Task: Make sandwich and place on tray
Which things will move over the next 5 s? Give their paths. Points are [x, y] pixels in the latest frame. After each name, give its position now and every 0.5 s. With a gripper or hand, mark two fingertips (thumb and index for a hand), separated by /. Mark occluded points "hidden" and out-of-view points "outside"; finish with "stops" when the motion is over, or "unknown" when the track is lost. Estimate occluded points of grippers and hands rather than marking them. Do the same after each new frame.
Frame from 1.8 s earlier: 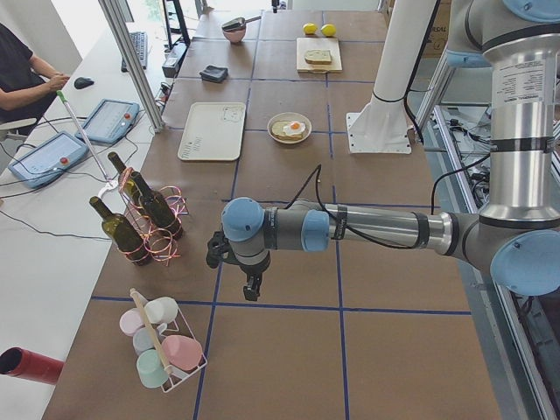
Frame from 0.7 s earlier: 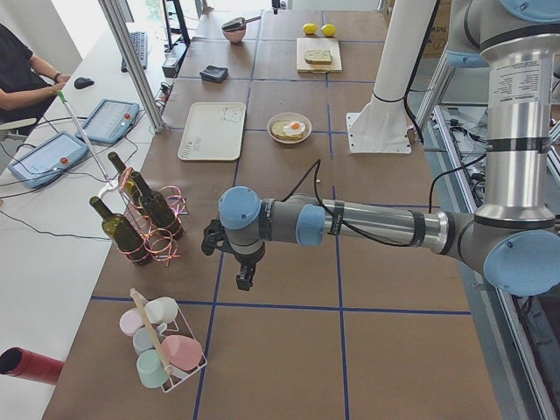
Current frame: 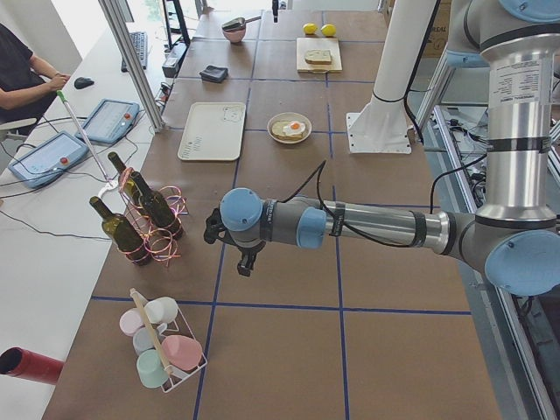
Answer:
plain bread slice: [318, 56] [318, 56] [318, 56] [318, 56] [318, 56] [318, 56] [318, 56] [318, 55] [318, 53] [309, 70] [300, 87]
robot's left gripper: [250, 268]/[261, 239] [248, 261]/[259, 232] [247, 259]/[259, 231] stops
robot's right gripper: [278, 26]/[279, 20] [290, 40]/[290, 34] [306, 49]/[306, 43] [316, 53]/[316, 47] [320, 56]/[320, 51] [320, 57]/[320, 52] [320, 57]/[320, 54] [321, 56]/[321, 55] [320, 51]/[320, 51] [309, 48]/[309, 48] [295, 71]/[296, 71]

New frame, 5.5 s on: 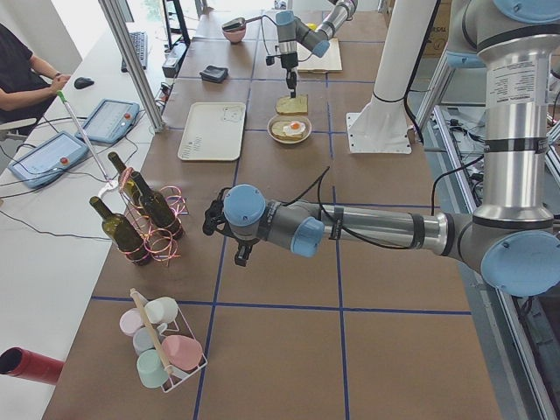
plain bread slice: [291, 105] [291, 111] [290, 117] [290, 123] stops
hand on the left: [63, 81]/[66, 84] [63, 81]/[66, 84] [63, 81]/[66, 84] [63, 81]/[66, 84] [62, 85]/[64, 88] [60, 89]/[63, 92] stops
robot's left gripper: [245, 257]/[255, 228] [246, 257]/[255, 229] [246, 257]/[255, 229] [246, 258]/[255, 229] [246, 257]/[255, 229] [246, 250]/[255, 222] [252, 203]/[253, 180] [275, 162]/[274, 144] [295, 147]/[294, 136] [297, 148]/[296, 139] [295, 147]/[294, 141]
robot's right gripper: [295, 100]/[295, 100] [293, 115]/[294, 115] [294, 118]/[294, 117] [294, 119]/[295, 118] [293, 119]/[295, 118] [290, 115]/[296, 111] [289, 96]/[295, 93] [286, 84]/[293, 80] stops

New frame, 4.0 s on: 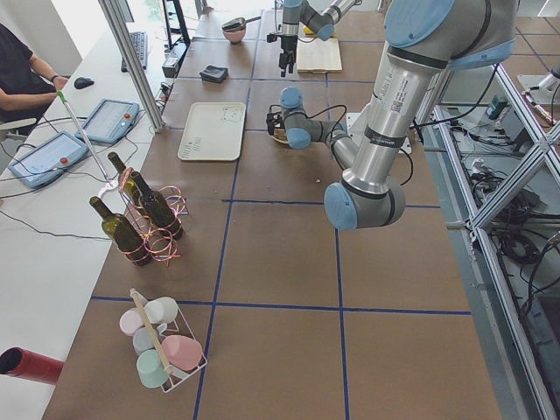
plain bread slice: [290, 123] [290, 123] [290, 123] [290, 123] [278, 118] [266, 113] [254, 108] [229, 111] [216, 114] [213, 118] [213, 119]
round white plate: [289, 128] [289, 128] [289, 128] [289, 128] [278, 123] [267, 117] [256, 112] [231, 114] [217, 118] [215, 122] [214, 123]
bread slice with fried egg: [288, 129] [288, 129] [288, 129] [288, 129] [277, 124] [266, 119] [255, 113] [230, 116] [216, 119] [214, 124] [214, 125]
hand on the left: [59, 92]/[60, 95] [59, 92]/[60, 95] [59, 92]/[60, 95] [59, 92]/[60, 95] [56, 96]/[56, 101] [53, 101]/[52, 107] [50, 106]/[48, 112] stops
hand on the right: [59, 86]/[67, 83] [59, 86]/[67, 83] [59, 86]/[67, 83] [59, 86]/[67, 83] [59, 85]/[67, 83] [59, 85]/[67, 84] [59, 85]/[67, 84] [59, 78]/[66, 79] [62, 73]/[69, 75] [69, 70]/[74, 72] [74, 67]/[79, 68]
robot's left gripper: [295, 147]/[294, 136] [297, 148]/[296, 139] [295, 147]/[294, 141] [292, 147]/[292, 142] [290, 144]/[290, 143] [284, 137]/[284, 136] [264, 124]/[264, 123] [239, 126]/[239, 125] [232, 134]/[231, 133] [231, 134]/[227, 128] [231, 134]/[227, 128]

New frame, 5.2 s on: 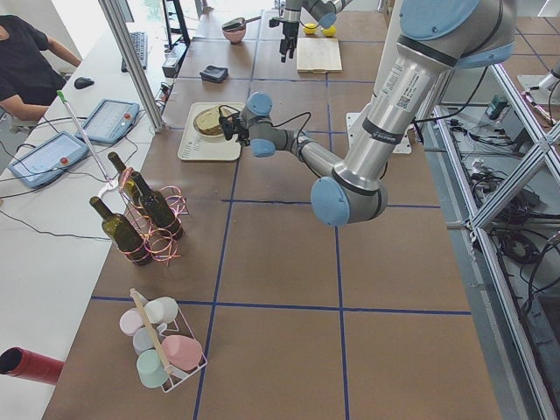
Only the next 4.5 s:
robot's left gripper: [238, 142]/[235, 135] [246, 178]/[247, 170] [230, 233]/[235, 225] [231, 280]/[244, 257] [248, 283]/[260, 255] [262, 287]/[273, 258] [244, 283]/[256, 255] [264, 289]/[273, 260] [270, 292]/[279, 262] [266, 290]/[275, 260]
robot's right gripper: [285, 67]/[292, 63] [280, 41]/[285, 37] [279, 20]/[281, 13] [281, 16]/[281, 9] [281, 19]/[281, 12] stops

